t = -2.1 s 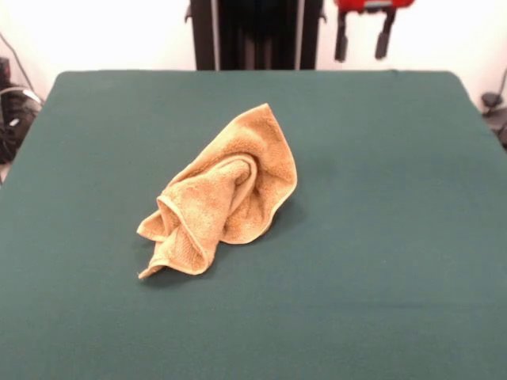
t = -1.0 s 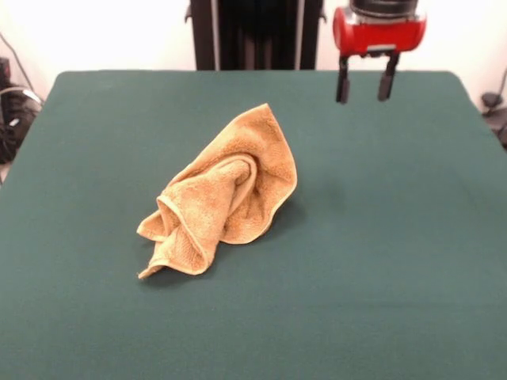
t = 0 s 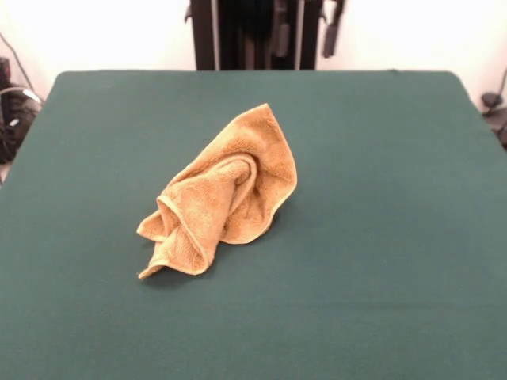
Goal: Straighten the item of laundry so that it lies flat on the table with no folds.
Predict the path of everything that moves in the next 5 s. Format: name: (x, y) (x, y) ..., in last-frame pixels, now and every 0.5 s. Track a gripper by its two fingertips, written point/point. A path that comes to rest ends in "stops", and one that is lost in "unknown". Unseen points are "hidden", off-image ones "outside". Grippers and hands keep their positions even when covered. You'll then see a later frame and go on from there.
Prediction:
orange towel: (224, 193) (224, 193) (224, 193) (226, 194) (224, 193) (221, 187) (215, 175) (206, 159) (203, 165) stops
gripper: (317, 55)/(282, 54) (261, 72)/(226, 69) (268, 127)/(234, 125) (292, 152)/(261, 151) (290, 152)/(260, 151) (271, 145)/(248, 143) (254, 133)/(254, 133) (260, 115)/(258, 115) (267, 112)/(240, 107) stops

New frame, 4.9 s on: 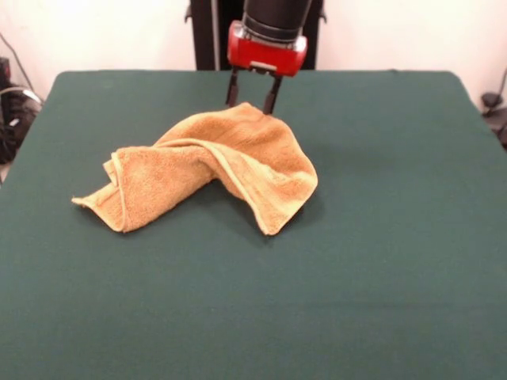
orange towel: (204, 167) (204, 168) (203, 170) (203, 172) (207, 169) (247, 150) (267, 142) (270, 138) (285, 129) (302, 120) (301, 123)
gripper: (266, 113)/(239, 107) (264, 120)/(238, 114) (269, 140)/(245, 136) (261, 139)/(261, 139) (265, 136)/(265, 136) (308, 109)/(308, 109) (325, 89)/(325, 89) (323, 93)/(323, 93) (343, 90)/(343, 90) (370, 85)/(362, 81) (370, 81)/(349, 70)

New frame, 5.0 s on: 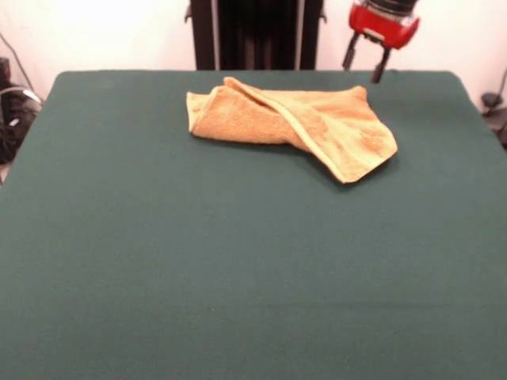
gripper: (373, 82)/(352, 71) (339, 58)/(318, 45) (326, 39)/(306, 26) (302, 40)/(283, 27) (267, 53)/(249, 40) (252, 87)/(234, 74) (274, 111)/(255, 99) (281, 120)/(263, 108) (281, 121)/(262, 109) (288, 87)/(264, 77) (254, 55)/(226, 44)

